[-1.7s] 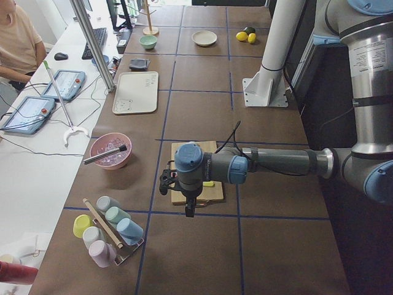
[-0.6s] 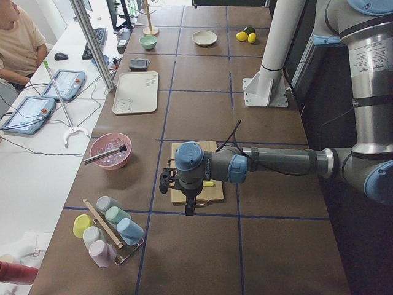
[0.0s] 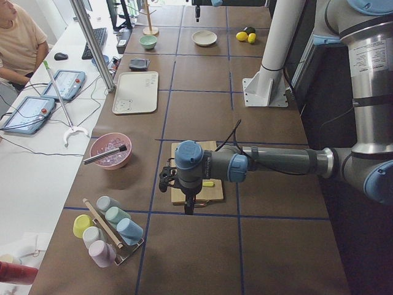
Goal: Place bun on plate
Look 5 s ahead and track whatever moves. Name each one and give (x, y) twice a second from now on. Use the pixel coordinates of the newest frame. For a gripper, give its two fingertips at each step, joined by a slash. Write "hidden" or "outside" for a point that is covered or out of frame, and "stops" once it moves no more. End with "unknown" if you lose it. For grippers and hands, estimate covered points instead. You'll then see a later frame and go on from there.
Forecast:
cream round plate: (204, 38) (204, 38) (204, 38) (204, 39) (197, 40) (190, 52) (188, 71) (195, 87) stops
robot's left gripper: (191, 211)/(194, 190) (190, 210)/(193, 189) (190, 210)/(193, 189) (190, 210)/(193, 189) (190, 210)/(193, 189) (190, 211)/(193, 189) (190, 211)/(193, 189) (190, 210)/(193, 189) (190, 210)/(193, 189) (189, 211)/(193, 190) (178, 203)/(183, 183)
robot's right gripper: (199, 19)/(198, 15) (201, 29)/(201, 25) (204, 32)/(204, 28) (204, 32)/(204, 31) (202, 32)/(201, 32) (187, 38)/(187, 38) (190, 61)/(190, 60) (197, 75)/(197, 75) (198, 78)/(199, 77) (186, 58)/(187, 52) (179, 22)/(177, 16)

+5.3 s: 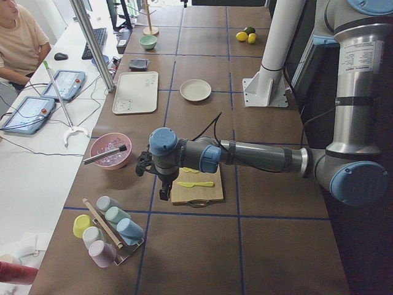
small white bun: hidden hidden hidden (195, 147) (194, 143) (192, 138) (190, 129) (192, 102) (196, 89) (200, 90) (200, 90)
robot's left gripper: (169, 197)/(175, 177) (163, 182)/(170, 164) (174, 156)/(178, 140) (188, 151)/(192, 138) (192, 155)/(196, 142) (193, 150)/(194, 146) (187, 131)/(188, 128) (192, 102)/(192, 99) (197, 90)/(197, 87) (201, 91)/(201, 85) (197, 92)/(197, 82)
robot's right gripper: (184, 9)/(181, 4) (203, 1)/outside (206, 1)/outside stops

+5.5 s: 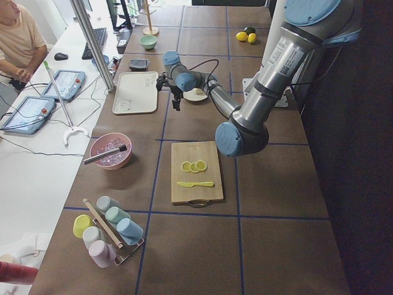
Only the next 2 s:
robot's left gripper: (178, 112)/(182, 101) (162, 155)/(171, 141) (174, 205)/(179, 185) (184, 219)/(187, 198) (185, 219)/(188, 198)

